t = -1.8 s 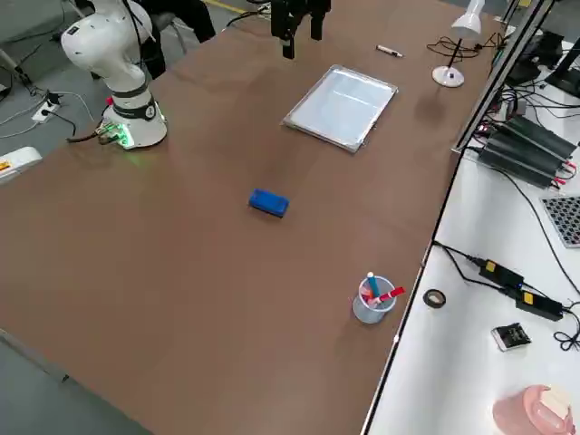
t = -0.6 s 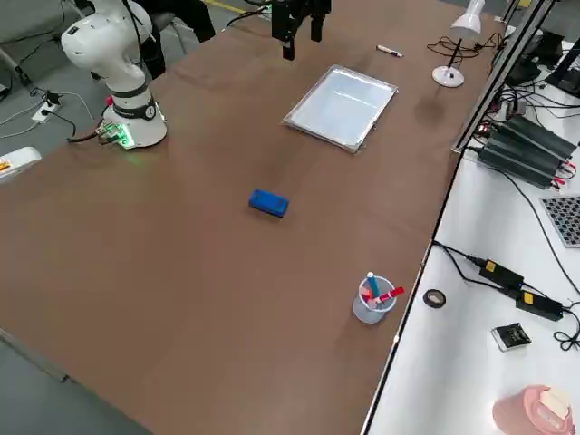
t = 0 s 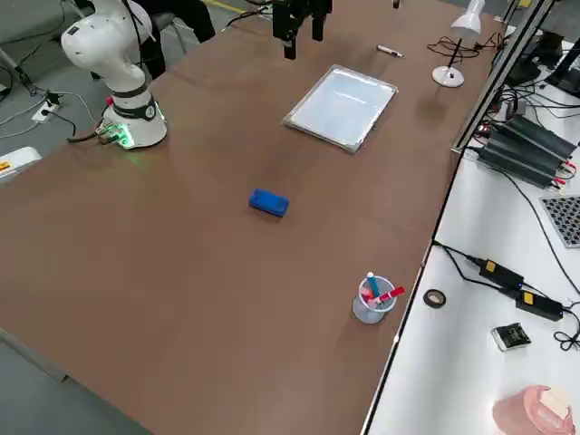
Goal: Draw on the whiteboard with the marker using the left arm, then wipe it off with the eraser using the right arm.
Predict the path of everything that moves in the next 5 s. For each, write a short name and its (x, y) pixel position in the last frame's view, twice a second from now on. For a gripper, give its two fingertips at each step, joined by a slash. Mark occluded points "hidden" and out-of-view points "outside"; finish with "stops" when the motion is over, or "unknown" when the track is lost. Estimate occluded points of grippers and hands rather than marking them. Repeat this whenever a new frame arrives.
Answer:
white marker: (389, 51) (389, 51) (389, 51) (389, 51) (390, 51) (391, 49) (387, 43) (381, 39) (363, 46) (351, 56) (341, 68)
robot's left gripper: (395, 8)/(402, 0) (389, 29)/(394, 23) (384, 45)/(389, 39) (382, 50)/(386, 45) (383, 50)/(386, 48) (386, 50)/(387, 49) (386, 42)/(387, 41) (375, 37)/(375, 36) (359, 42)/(357, 41) (351, 48)/(348, 47) (342, 62)/(339, 60)
robot's right gripper: (291, 58)/(316, 41) (295, 56)/(319, 39) (295, 57)/(319, 41) (293, 62)/(317, 46) (286, 66)/(310, 50) stops

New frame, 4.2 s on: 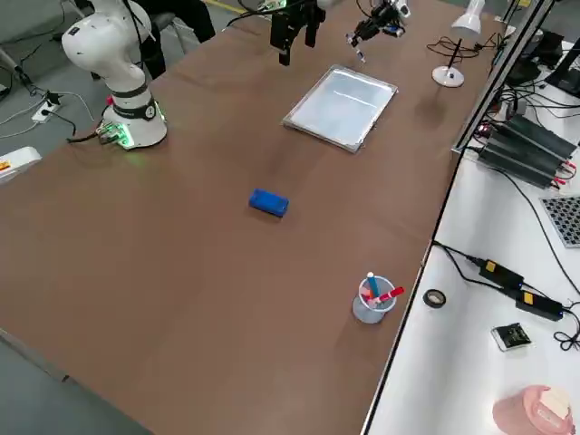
white marker: (356, 49) (347, 61) (337, 73) (332, 83) (333, 88) (334, 93) (336, 94) (340, 94) (342, 92) (344, 90) (345, 87)
robot's left gripper: (354, 45)/(352, 44) (349, 51)/(346, 50) (337, 69)/(333, 68) (336, 82)/(332, 81) (336, 87)/(332, 86) (337, 89)/(334, 87) (339, 89)/(336, 88) (345, 89)/(341, 88) (346, 88)/(342, 86) stops

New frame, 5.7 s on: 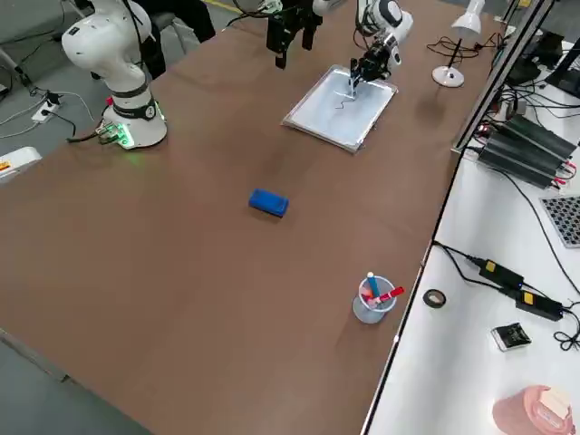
white marker: (352, 84) (363, 69) (374, 54) (387, 41) (398, 33) (397, 39) (396, 46) (395, 50) stops
robot's left gripper: (355, 85)/(352, 83) (362, 75)/(359, 74) (370, 55)/(368, 54) (381, 39)/(381, 38) (392, 30)/(394, 28) (399, 30)/(400, 28) (392, 43)/(393, 41) (388, 51)/(389, 50) (387, 53)/(388, 51) (385, 53)/(390, 49) (386, 53)/(393, 46)
robot's right gripper: (281, 66)/(306, 49) (281, 68)/(305, 51) (277, 70)/(301, 53) (275, 82)/(295, 63) (276, 115)/(291, 93) (280, 140)/(292, 117) (278, 168)/(289, 146) (276, 189)/(288, 167) (274, 203)/(285, 182) (272, 210)/(282, 189) (269, 212)/(279, 191)

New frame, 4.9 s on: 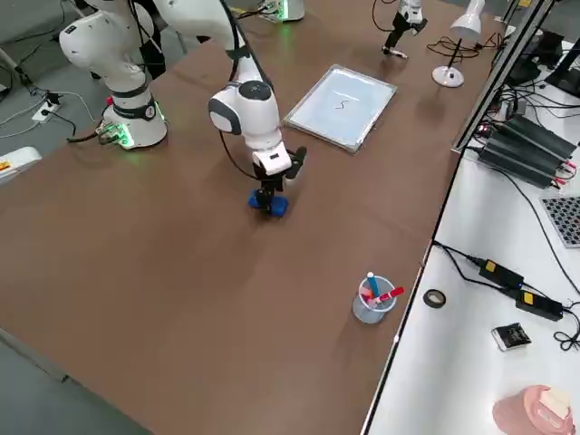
robot's left gripper: (385, 53)/(392, 46) (392, 50)/(399, 43) (418, 21)/(425, 13) outside outside outside outside stops

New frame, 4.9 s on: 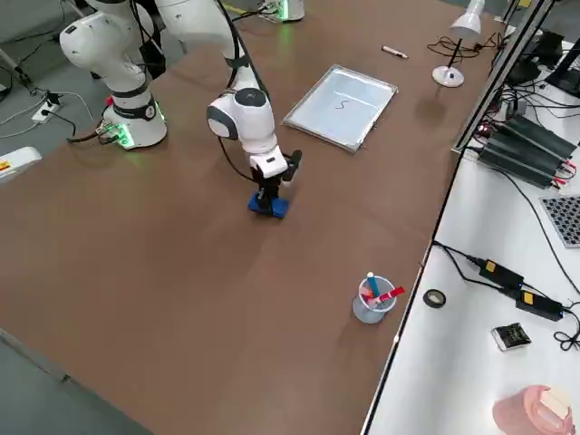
blue eraser: (268, 205) (283, 183) (299, 157) (323, 115) (331, 103) (335, 100) (337, 100) (337, 102) (337, 104) (340, 98) (342, 93)
robot's right gripper: (270, 212)/(276, 200) (280, 200)/(286, 188) (299, 166)/(306, 155) (324, 121)/(332, 111) (334, 97)/(342, 88) (337, 101)/(345, 92) (335, 109)/(343, 101) (333, 114)/(340, 106) (336, 111)/(343, 103) (340, 105)/(348, 97) (343, 97)/(350, 89)

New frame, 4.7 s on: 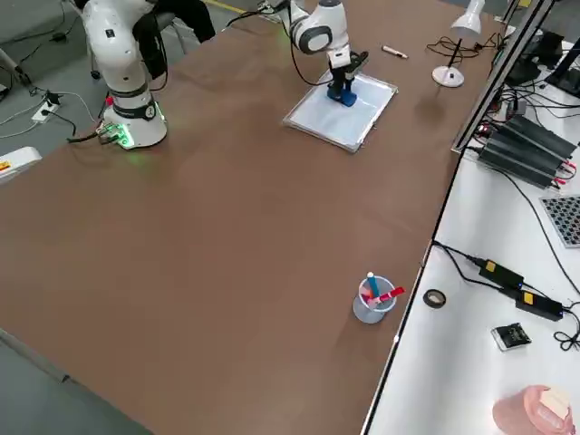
blue eraser: (342, 95) (343, 91) (341, 93) (338, 98) (335, 104) (335, 106) (337, 105) (340, 97) (341, 93) stops
robot's right gripper: (342, 101)/(349, 94) (343, 95)/(351, 87) (347, 100)/(355, 93) (351, 91)/(360, 84) (338, 104)/(346, 96) (333, 112)/(341, 104) (337, 111)/(345, 103) (340, 103)/(348, 96) (341, 96)/(349, 88) (341, 96)/(349, 88) (347, 89)/(356, 82)

